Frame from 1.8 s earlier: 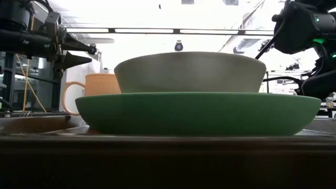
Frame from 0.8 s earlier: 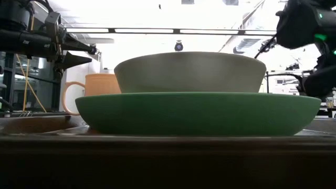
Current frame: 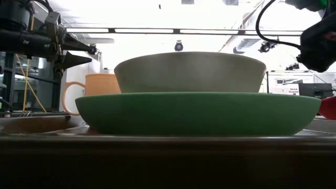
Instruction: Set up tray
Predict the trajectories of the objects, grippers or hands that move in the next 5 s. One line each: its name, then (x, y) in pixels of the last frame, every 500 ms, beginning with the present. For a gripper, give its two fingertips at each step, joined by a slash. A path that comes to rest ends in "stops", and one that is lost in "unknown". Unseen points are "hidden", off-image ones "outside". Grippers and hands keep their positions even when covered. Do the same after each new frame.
red cloth napkin: (333, 108) (330, 109) (327, 110) (323, 111) (323, 119) (322, 122) (320, 123) (318, 123) (316, 124) stops
robot's right gripper: outside outside outside (330, 97)/(330, 97) (319, 109)/(319, 109) (323, 116)/(323, 116) (302, 115)/(302, 115) (305, 123)/(305, 123) (292, 128)/(292, 128) stops

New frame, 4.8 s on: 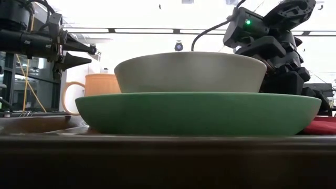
robot's left gripper: (91, 62)/(93, 51) (91, 62)/(93, 51) (91, 62)/(93, 51) (91, 62)/(93, 51) (91, 62)/(93, 51) (91, 62)/(93, 51) (92, 61)/(92, 49) (92, 45)/(91, 32) (90, 29)/(88, 15) (96, 28)/(97, 15) (101, 32)/(103, 19)
robot's right gripper: (289, 127)/(289, 128) (290, 125)/(290, 126) (290, 121)/(290, 121) (286, 118)/(291, 123) (281, 105)/(288, 112) (258, 64)/(264, 72) (242, 54)/(247, 61) (233, 59)/(236, 66) (214, 55)/(216, 61) (208, 54)/(209, 59) (208, 58)/(209, 63)

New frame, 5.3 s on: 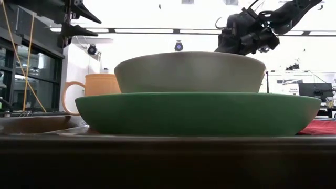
robot's left gripper: (98, 37)/(101, 24) (94, 42)/(98, 30) (91, 46)/(96, 34) (91, 46)/(96, 34) (91, 46)/(96, 34) (90, 49)/(95, 35) (85, 53)/(92, 39) (54, 60)/(67, 47) (11, 76)/(33, 68) outside/(14, 85) outside/(1, 101)
robot's right gripper: (209, 57)/(209, 62) (207, 45)/(207, 50) (209, 47)/(210, 51) (230, 46)/(231, 51) (240, 62)/(241, 67) (239, 61)/(240, 66) (240, 66)/(241, 70) (241, 68)/(242, 72) stops

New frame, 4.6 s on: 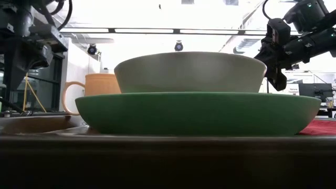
fork with pale blue handle: (10, 118) (10, 118) (10, 118) (10, 118) (10, 118) (10, 118) (10, 118) (10, 118) (10, 118) (7, 117) (6, 110)
robot's left gripper: outside/(11, 89) outside/(4, 104) outside/(8, 112) outside/(8, 126) outside/(2, 130) outside outside outside outside outside/(0, 126) (2, 113)/(4, 113)

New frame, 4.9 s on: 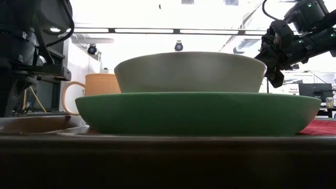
fork with pale blue handle: (6, 114) (6, 90) (11, 69) (23, 52) (61, 47) (97, 48) (123, 54) hidden hidden hidden hidden
robot's left gripper: (1, 117)/(3, 117) (8, 91)/(10, 92) (16, 71)/(17, 71) (38, 62)/(39, 62) (72, 57)/(74, 57) (101, 56)/(102, 56) (124, 59)/(125, 59) (145, 61)/(146, 61) (164, 57)/(164, 57) (177, 57)/(178, 57) (177, 57)/(178, 57)
robot's right gripper: (242, 69)/(242, 73) (242, 69)/(242, 73) (242, 69)/(242, 73) (242, 69)/(242, 72) (241, 69)/(242, 72) (241, 68)/(242, 72) (241, 66)/(241, 70) (240, 66)/(240, 70) (237, 63)/(237, 67) (227, 58)/(227, 62) (215, 54)/(215, 57)

